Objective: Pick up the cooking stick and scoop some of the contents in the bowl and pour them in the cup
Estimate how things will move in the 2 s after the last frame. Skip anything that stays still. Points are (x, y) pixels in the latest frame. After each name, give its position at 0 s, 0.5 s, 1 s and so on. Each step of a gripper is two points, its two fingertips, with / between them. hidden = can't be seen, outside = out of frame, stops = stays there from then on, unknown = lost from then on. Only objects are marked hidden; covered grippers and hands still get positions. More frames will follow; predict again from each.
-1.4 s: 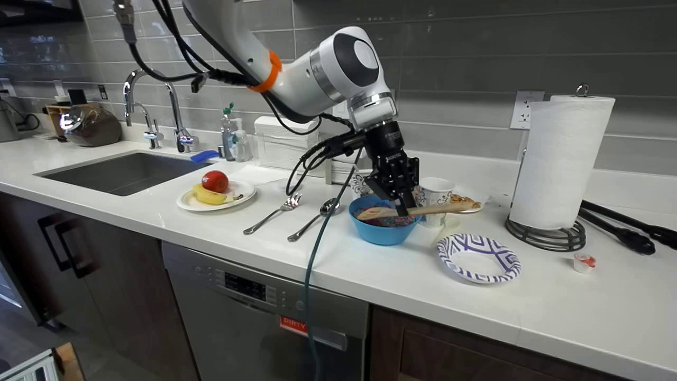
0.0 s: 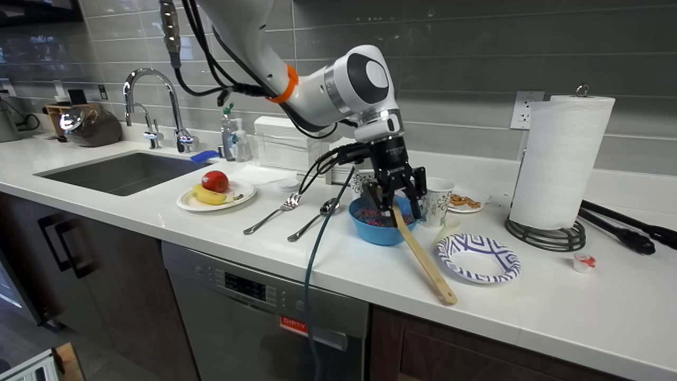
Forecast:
wooden spoon: (422, 255) (423, 302) hidden hidden hidden
gripper: (397, 227)/(418, 219) (393, 217)/(426, 205) (394, 218)/(428, 205) (393, 218)/(427, 207) (426, 184)/(478, 189)

